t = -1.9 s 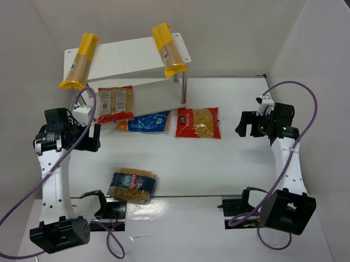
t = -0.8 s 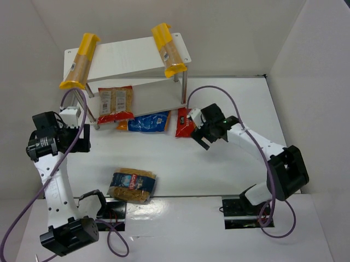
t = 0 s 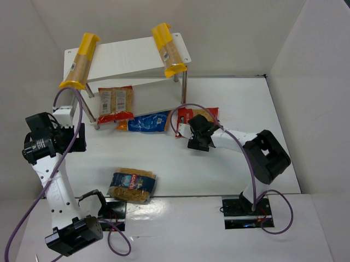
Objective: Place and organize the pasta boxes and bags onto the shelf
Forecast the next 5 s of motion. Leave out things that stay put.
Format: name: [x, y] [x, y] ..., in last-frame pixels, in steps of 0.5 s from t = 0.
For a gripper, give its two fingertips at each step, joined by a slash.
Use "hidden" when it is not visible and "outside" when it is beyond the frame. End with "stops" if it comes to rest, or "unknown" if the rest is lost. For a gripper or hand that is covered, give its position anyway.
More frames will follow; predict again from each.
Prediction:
red bag of short pasta: [198, 123] [198, 122] [195, 124] [182, 147] [172, 141] [162, 128] [154, 118] [155, 112] [157, 111] [161, 105] [161, 101]
robot's left gripper: [64, 145]/[85, 144] [62, 145]/[84, 144] [62, 145]/[84, 144] [64, 144]/[85, 143] [64, 143]/[85, 143] [64, 143]/[85, 143] [62, 144]/[83, 143] [60, 145]/[82, 144] [57, 147]/[80, 146] [56, 148]/[79, 147] [54, 150]/[77, 149]
robot's right gripper: [205, 144]/[208, 127] [202, 137]/[206, 121] [199, 126]/[199, 126] [187, 154]/[187, 153] [179, 145]/[179, 144] [168, 127]/[169, 126] [161, 117]/[162, 116] [162, 107]/[163, 106] [161, 108]/[162, 107] [164, 102]/[165, 101] [164, 97]/[164, 97]

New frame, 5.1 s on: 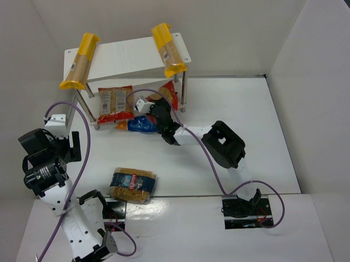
robot's right gripper: [162, 98]/[163, 97] [157, 100]/[163, 91] [155, 104]/[161, 93] [153, 122]/[158, 107] [158, 137]/[161, 125] [156, 131]/[156, 131] [150, 127]/[150, 127] [152, 123]/[152, 123] [147, 113]/[147, 113] [143, 110]/[143, 110] [143, 110]/[143, 110]

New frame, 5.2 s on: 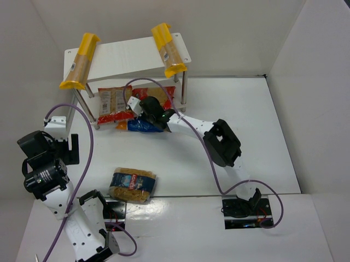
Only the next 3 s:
robot's left gripper: [49, 153]/[73, 152] [52, 152]/[76, 151] [52, 152]/[76, 151] [53, 152]/[76, 151] [58, 148]/[81, 150] [64, 138]/[87, 140] [70, 135]/[91, 136]
robot's right gripper: [150, 116]/[150, 116] [171, 110]/[171, 110] [175, 106]/[175, 106] [175, 108]/[175, 108] [188, 128]/[188, 128] [225, 132]/[242, 127] [235, 131]/[253, 128]

